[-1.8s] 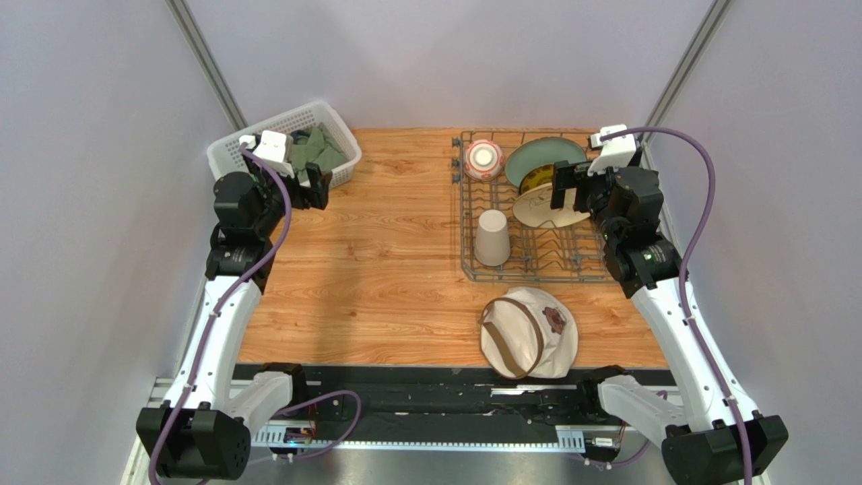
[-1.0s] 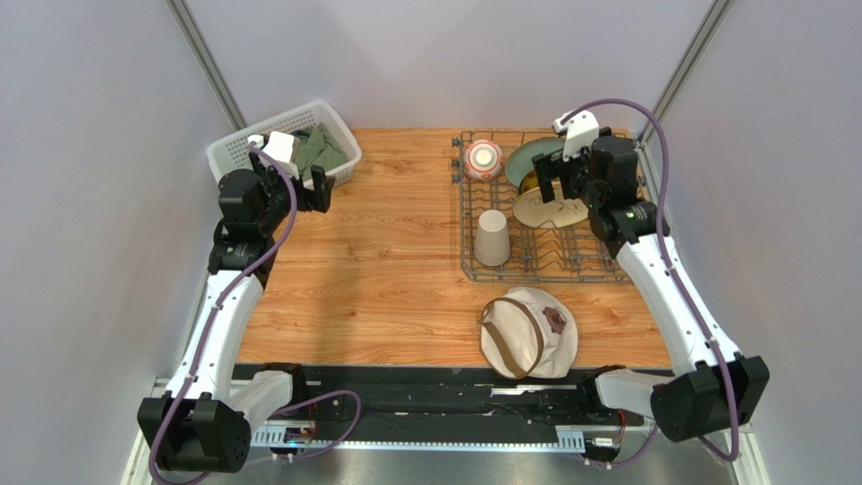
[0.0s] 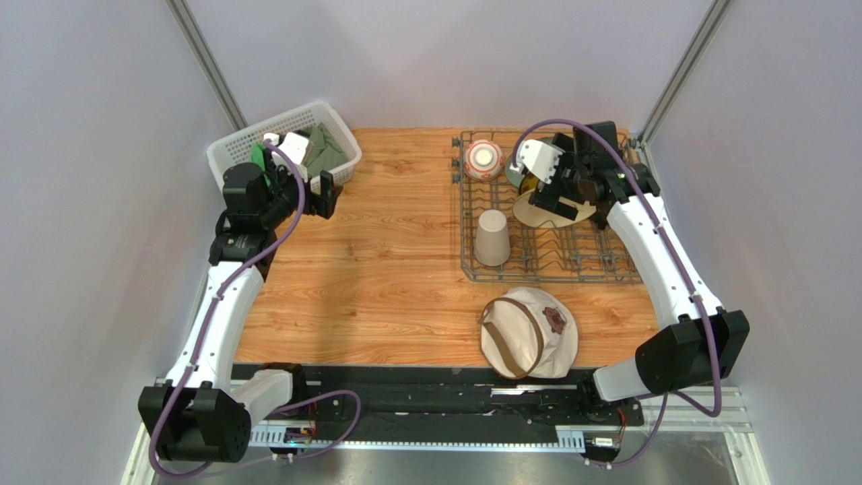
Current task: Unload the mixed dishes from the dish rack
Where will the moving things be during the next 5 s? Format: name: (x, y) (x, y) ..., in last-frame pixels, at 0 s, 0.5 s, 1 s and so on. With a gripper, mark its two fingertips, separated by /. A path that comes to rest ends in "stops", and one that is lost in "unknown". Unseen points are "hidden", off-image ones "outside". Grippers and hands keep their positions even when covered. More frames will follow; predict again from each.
cream plate with bird pattern: (552, 206) (552, 206) (552, 206) (552, 206) (553, 207) (555, 207) (558, 202) (556, 190) (532, 192) (488, 217) (466, 231)
robot's left gripper: (306, 170)/(341, 185) (308, 170)/(342, 186) (307, 171)/(341, 187) (306, 170)/(340, 186) (304, 170)/(338, 186) (303, 169)/(338, 185) (303, 169)/(337, 185) (306, 168)/(340, 186) (323, 169)/(354, 196) (350, 177)/(376, 210) (382, 196)/(401, 234)
robot's right gripper: (560, 202)/(576, 163) (555, 207)/(564, 169) (553, 194)/(559, 163) (554, 192)/(557, 175) (557, 192)/(558, 184) (562, 193)/(563, 187) (567, 189)/(567, 183) (570, 181)/(570, 174) (555, 177)/(556, 169) (499, 211)/(500, 203) (483, 218)/(484, 210)

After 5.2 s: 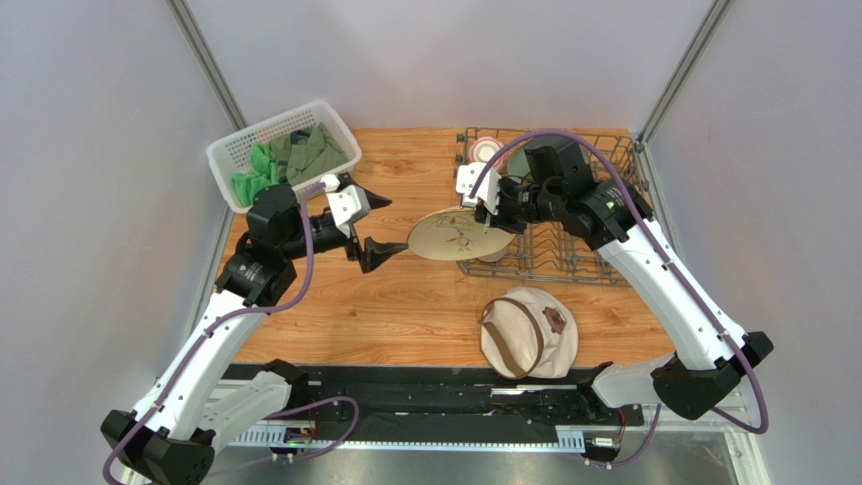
cream plate with bird pattern: (461, 233) (441, 246) (426, 243) (409, 238) (386, 216) (384, 213) (387, 216) stops
robot's left gripper: (393, 203)/(408, 244) (408, 215)/(418, 247) (409, 226)/(409, 226) (393, 226)/(393, 226) (355, 203)/(355, 203) (364, 207)/(364, 207) (366, 215)/(366, 215) (370, 215)/(370, 215) (369, 217)/(370, 217) stops
robot's right gripper: (476, 219)/(477, 212) (454, 231)/(454, 223) (445, 228)/(446, 220) (452, 236)/(463, 191) (466, 237)/(483, 195) (471, 240)/(493, 202) (471, 238)/(493, 202) (471, 243)/(492, 207) stops

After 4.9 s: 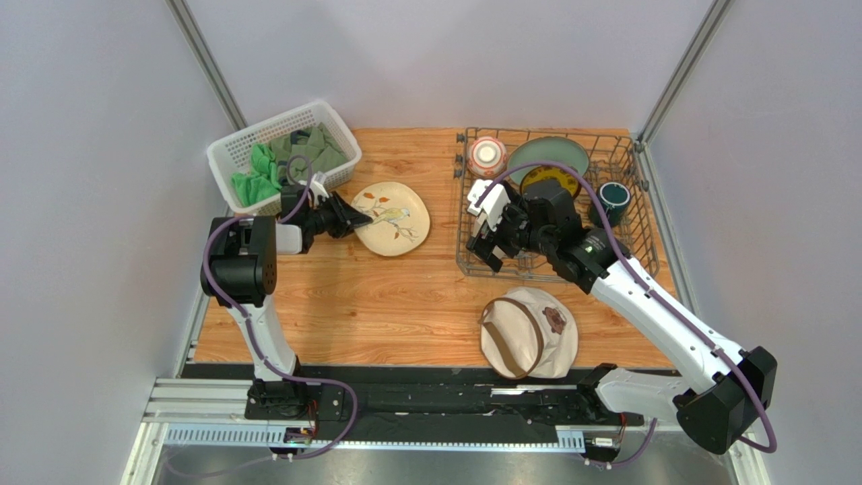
robot's left gripper: (369, 221)/(372, 218) (366, 230)/(374, 223) (356, 233)/(371, 222) (346, 230)/(365, 222) (336, 219)/(358, 217) (335, 217)/(357, 222) (335, 209)/(355, 220) stops
robot's right gripper: (472, 250)/(491, 213) (473, 251)/(493, 214) (496, 236)/(519, 202) (531, 206)/(557, 173) (554, 178)/(577, 147) (554, 160)/(574, 128) (556, 154)/(572, 124) (558, 152)/(565, 137) (563, 151)/(563, 149) stops

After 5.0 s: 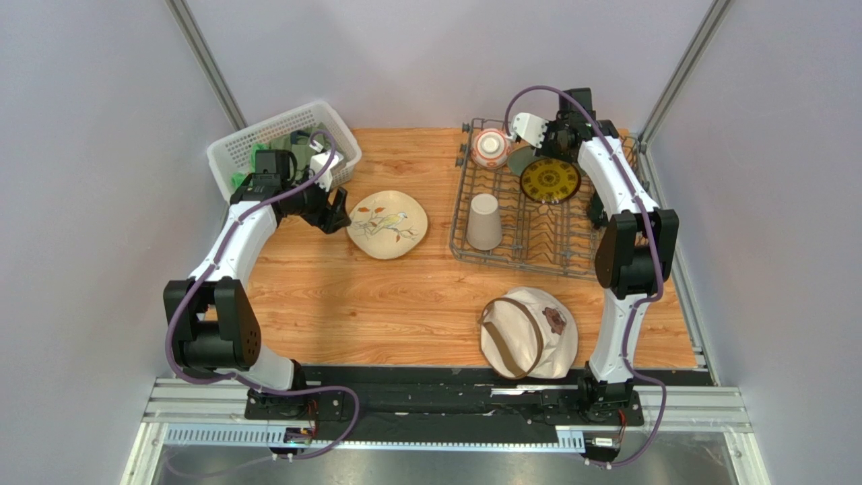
green plate with flower: (547, 160) (551, 154) (555, 135) (525, 147) (483, 206) (458, 240) (444, 248) (437, 250) (396, 202) (371, 186) (377, 194)
robot's left gripper: (332, 208)/(351, 222) (333, 208)/(351, 222) (332, 202)/(351, 217) (357, 194)/(374, 219) (389, 212)/(401, 245) (411, 222)/(420, 259) (416, 235)/(416, 235) (412, 242)/(412, 242) (371, 205)/(372, 205) (351, 196)/(352, 196) (360, 205)/(361, 205)
robot's right gripper: (562, 150)/(563, 148) (566, 142)/(567, 140) (577, 121)/(578, 119) (561, 130)/(562, 128) (511, 197)/(512, 194) (486, 223)/(487, 221) (470, 227)/(470, 225) (467, 235)/(475, 204) (477, 240)/(488, 207) (481, 256)/(495, 226) (489, 258)/(506, 232)

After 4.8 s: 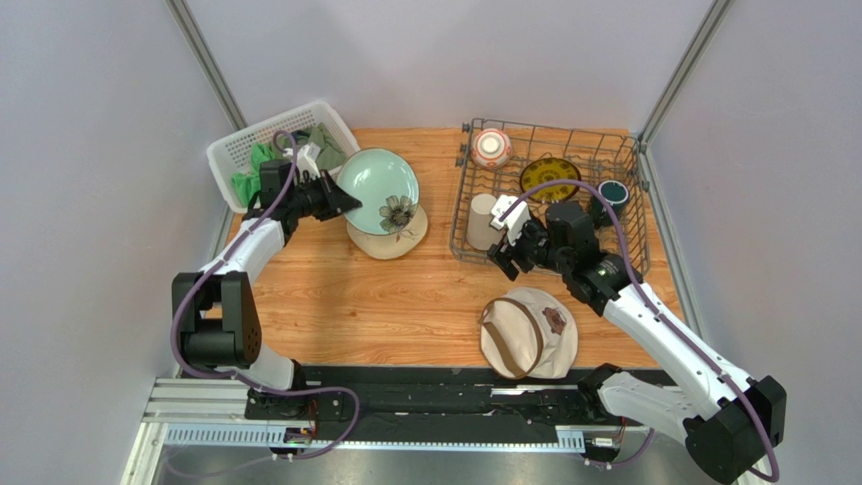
green plate with flower: (376, 191) (378, 201) (380, 207) (381, 213) (381, 215) (380, 217) (378, 219) (379, 219) stops
robot's left gripper: (358, 203)/(358, 203) (361, 212)/(362, 212) (364, 223)/(365, 223) (364, 225)/(366, 223) (362, 227)/(368, 221) (354, 232)/(364, 224) (346, 233)/(357, 226) (342, 230)/(355, 224) (347, 231)/(360, 226) (346, 227)/(360, 223) (335, 213)/(356, 209)
robot's right gripper: (487, 257)/(504, 232) (494, 256)/(511, 230) (495, 256)/(511, 230) (495, 258)/(511, 232) (494, 258)/(511, 232) (494, 259)/(510, 233) (493, 259)/(510, 233) (493, 259)/(509, 233) (493, 260)/(508, 234) (495, 259)/(511, 234) (519, 223)/(547, 196)

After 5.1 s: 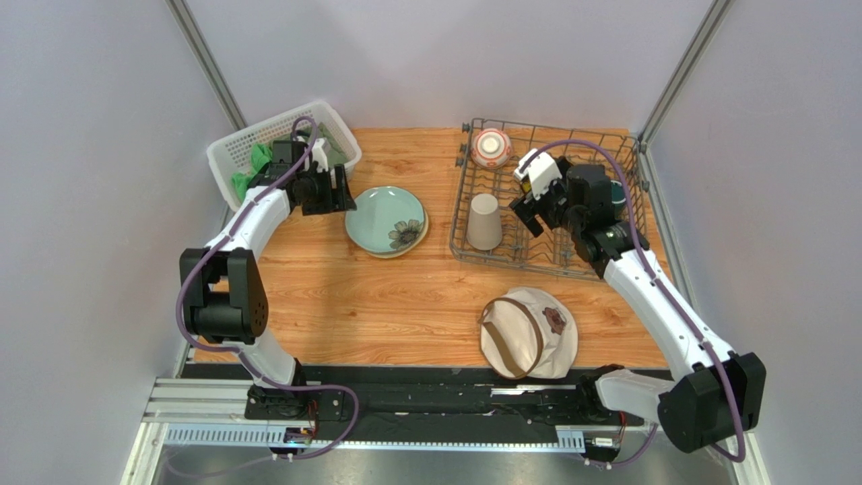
yellow patterned plate: (550, 181) (550, 181) (550, 181) (550, 181) (550, 180) (552, 174) (540, 167) (497, 176) (462, 199) (451, 208) (417, 199)
robot's left gripper: (333, 210)/(356, 207) (323, 198)/(354, 200) (322, 197)/(352, 205) (325, 197)/(354, 206) (326, 198)/(355, 207) (326, 198)/(355, 207) (336, 193)/(362, 205) (396, 180)/(416, 205) (422, 185)/(440, 212) (430, 197)/(431, 199) (409, 205)/(409, 205)
robot's right gripper: (525, 212)/(553, 185) (551, 177)/(579, 147) (561, 181)/(581, 150) (561, 179)/(570, 164) (567, 169)/(568, 167) (571, 163)/(571, 162) (578, 140)/(578, 140) (508, 169)/(508, 169) (478, 187)/(478, 186) (473, 190)/(473, 190) (468, 215)/(480, 181)

